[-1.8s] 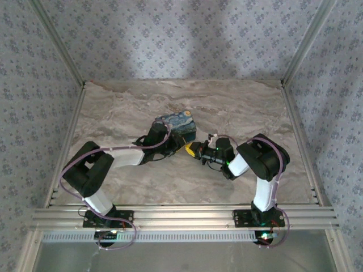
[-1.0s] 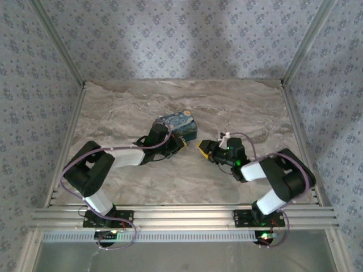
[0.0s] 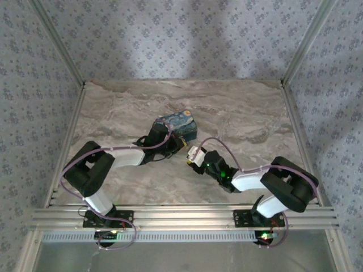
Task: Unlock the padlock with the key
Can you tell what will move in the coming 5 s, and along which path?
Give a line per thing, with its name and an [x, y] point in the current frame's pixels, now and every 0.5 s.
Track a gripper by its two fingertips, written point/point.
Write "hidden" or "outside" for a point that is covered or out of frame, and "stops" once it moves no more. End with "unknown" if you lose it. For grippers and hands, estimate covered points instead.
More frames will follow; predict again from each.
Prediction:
robot's left gripper: [184, 145]/[184, 145] [184, 145]/[184, 145] [184, 145]/[184, 145] [183, 145]/[183, 145] [180, 143]/[185, 139] [159, 137]/[167, 130] [157, 135]/[166, 128] [160, 135]/[166, 131] [161, 138]/[166, 135] [161, 143]/[168, 139] [161, 133]/[169, 128]
robot's right gripper: [189, 157]/[195, 150] [186, 153]/[190, 147] [187, 149]/[188, 147] [187, 148]/[187, 148] [188, 148]/[188, 148] [190, 147]/[190, 147] [191, 151]/[191, 151] [192, 145]/[197, 144] [188, 131]/[192, 130] [189, 130]/[195, 129] [189, 139]/[194, 138]

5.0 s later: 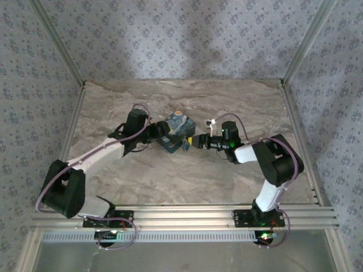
small blue padlock: [186, 146] [185, 147] [185, 146] [183, 147] [183, 146] [184, 146] [185, 145] [187, 144] [196, 147] [205, 151] [207, 159]
small silver key: [185, 152] [185, 152] [184, 151] [180, 151] [181, 151] [181, 150] [182, 149] [184, 148] [192, 151] [202, 156] [205, 164]
robot's left gripper: [161, 133]/[169, 129] [173, 132]/[180, 128] [174, 133]/[180, 129] [174, 133]/[180, 129] [174, 133]/[180, 129] [173, 133]/[179, 129] [174, 133]/[179, 129] [174, 134]/[180, 130] [164, 130]/[173, 126] [136, 128]/[148, 123] [128, 130]/[140, 125]
robot's right gripper: [189, 139]/[194, 138] [183, 141]/[188, 141] [182, 142]/[186, 142] [182, 143]/[185, 142] [183, 143]/[185, 143] [184, 143]/[184, 143] [188, 141]/[188, 141] [190, 140]/[190, 140] [199, 137]/[199, 137] [208, 147]/[208, 147] [213, 164]/[213, 164]

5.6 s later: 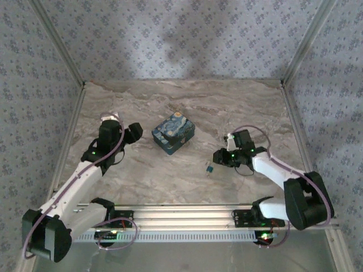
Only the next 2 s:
robot's left gripper: [125, 131]/[138, 126] [99, 127]/[118, 119] [91, 135]/[112, 129] [97, 135]/[117, 133] [106, 134]/[125, 133]
robot's right gripper: [213, 159]/[217, 160] [230, 133]/[243, 136] [243, 131]/[263, 134] [240, 132]/[260, 133] [242, 127]/[261, 127]

